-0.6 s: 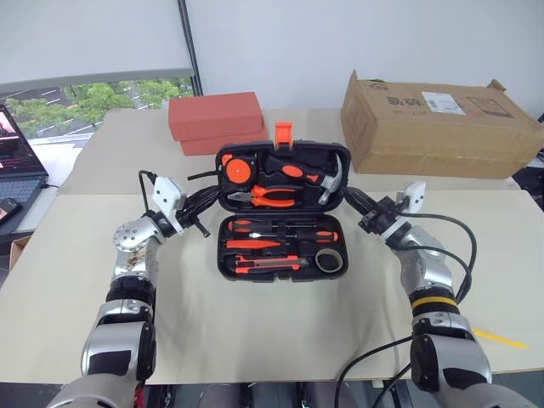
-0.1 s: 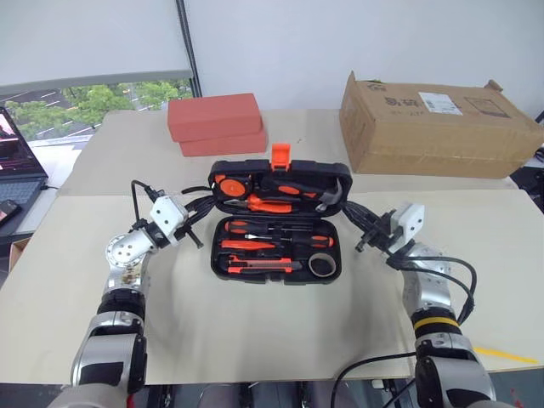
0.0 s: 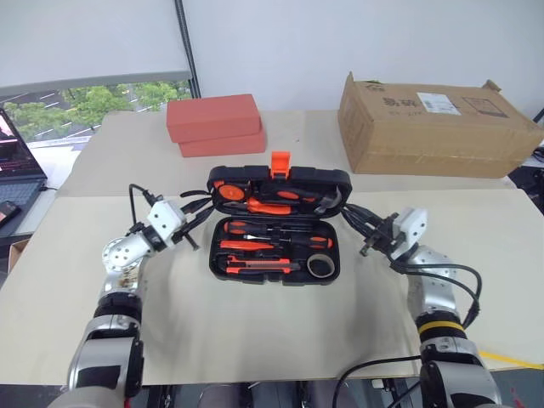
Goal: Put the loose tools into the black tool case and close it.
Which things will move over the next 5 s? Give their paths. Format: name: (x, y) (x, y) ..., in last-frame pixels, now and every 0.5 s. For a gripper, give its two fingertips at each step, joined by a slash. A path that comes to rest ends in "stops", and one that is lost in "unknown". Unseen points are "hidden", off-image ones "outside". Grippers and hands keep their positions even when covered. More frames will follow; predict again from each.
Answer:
black tool case with orange latch: (277, 224) (283, 237) (285, 240) (274, 215) stops
left gripper: (213, 198)/(216, 205) (201, 189)/(212, 207) (206, 182)/(221, 210) (269, 187)/(275, 219) (274, 196)/(281, 224) (275, 197)/(282, 225) (275, 198)/(283, 226) (276, 199)/(284, 226) stops
right gripper: (343, 203)/(340, 208) (328, 250)/(323, 265) (319, 272)/(312, 293) (332, 212)/(319, 227) (316, 241)/(301, 254) (309, 239)/(297, 250) (303, 237)/(292, 247) (303, 236)/(292, 245) (302, 232)/(291, 240) (305, 231)/(295, 239) (306, 230)/(298, 236)

